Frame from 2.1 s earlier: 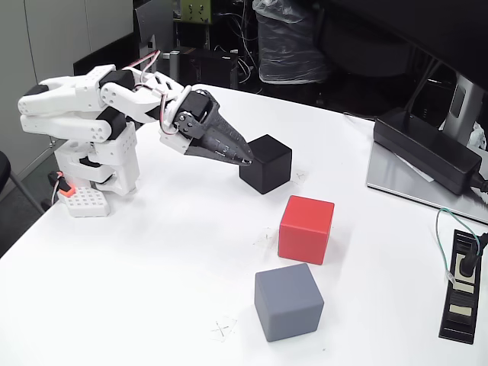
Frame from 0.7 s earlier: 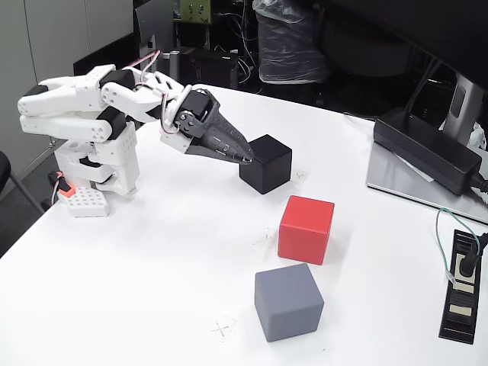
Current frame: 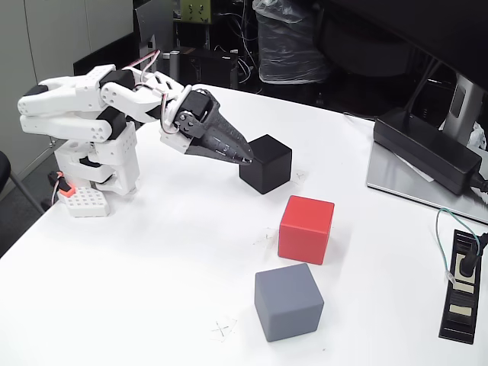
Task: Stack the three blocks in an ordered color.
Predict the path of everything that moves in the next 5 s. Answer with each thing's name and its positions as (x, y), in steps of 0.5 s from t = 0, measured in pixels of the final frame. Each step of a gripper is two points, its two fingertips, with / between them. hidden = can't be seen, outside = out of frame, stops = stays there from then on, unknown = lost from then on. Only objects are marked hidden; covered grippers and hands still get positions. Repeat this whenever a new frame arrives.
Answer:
gripper: (253, 163)/(254, 162) (253, 163)/(254, 162) (233, 161)/(234, 159) (211, 97)/(218, 71) (237, 150)/(269, 129) (250, 225)/(308, 212) (264, 272)/(327, 261) (260, 285)/(325, 273) (248, 303)/(309, 285) (249, 304)/(309, 286) (251, 305)/(299, 290)

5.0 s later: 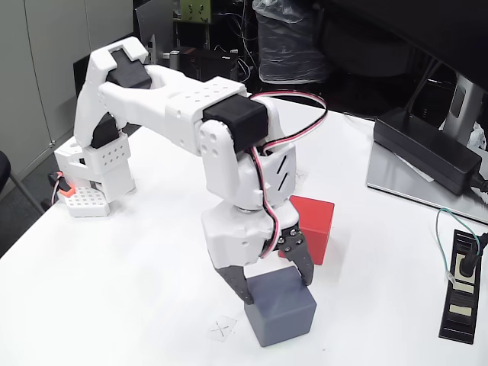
gray cube: (280, 306) (279, 306) (305, 293) (307, 293) (307, 293) (306, 293) (304, 296) (302, 298) (301, 299) (306, 294) (311, 288)
gripper: (251, 305)/(298, 291) (251, 304)/(296, 290) (243, 283)/(250, 282) (245, 284)/(264, 278) (291, 257)/(331, 228) (291, 267)/(339, 228) (296, 304)/(342, 263) (287, 318)/(332, 279) (283, 323)/(327, 285) (287, 326)/(322, 295) (292, 318)/(330, 285)

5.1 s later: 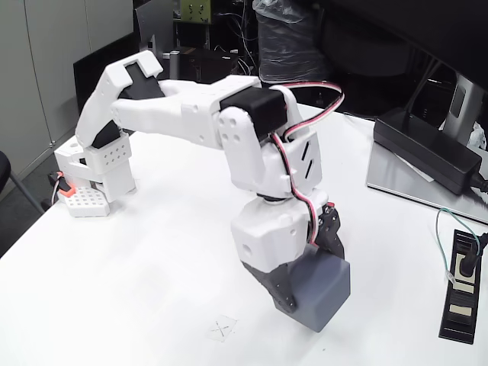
gray cube: (312, 287) (312, 217) (323, 180) (318, 180) (309, 187) stops
gripper: (296, 312)/(335, 278) (292, 235)/(335, 201) (314, 204)/(349, 173) (299, 204)/(329, 178) (297, 206)/(327, 181) (296, 206)/(327, 180) (296, 205)/(332, 175) (297, 196)/(336, 165) (286, 132)/(322, 100) (235, 119)/(265, 92) (239, 135)/(270, 110)

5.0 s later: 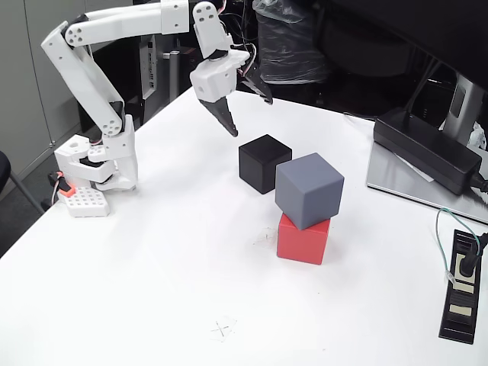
black cube: (265, 163) (265, 163) (267, 162) (271, 160) (280, 153) (289, 134) (302, 93) (300, 116) (300, 129) (304, 133) (307, 142)
gripper: (239, 135)/(270, 110) (242, 151)/(272, 126) (248, 163)/(277, 139) (249, 171)/(279, 147) (255, 167)/(278, 148) (269, 139)/(292, 119) (285, 90)/(308, 67) (275, 125)/(311, 98) (266, 143)/(302, 116) (276, 135)/(305, 109) (274, 154)/(305, 128)

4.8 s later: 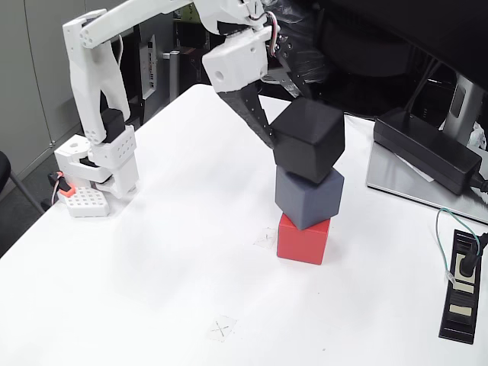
black cube: (308, 140) (305, 145) (305, 145) (300, 150) stops
gripper: (278, 145)/(308, 119) (275, 153)/(305, 127) (274, 153)/(307, 125) (275, 153)/(309, 124) (264, 99)/(299, 69) (247, 80)/(250, 77) (226, 97)/(227, 96) (238, 162)/(239, 162) (246, 179)/(246, 179) (249, 173)/(249, 172) (250, 171)/(251, 170)

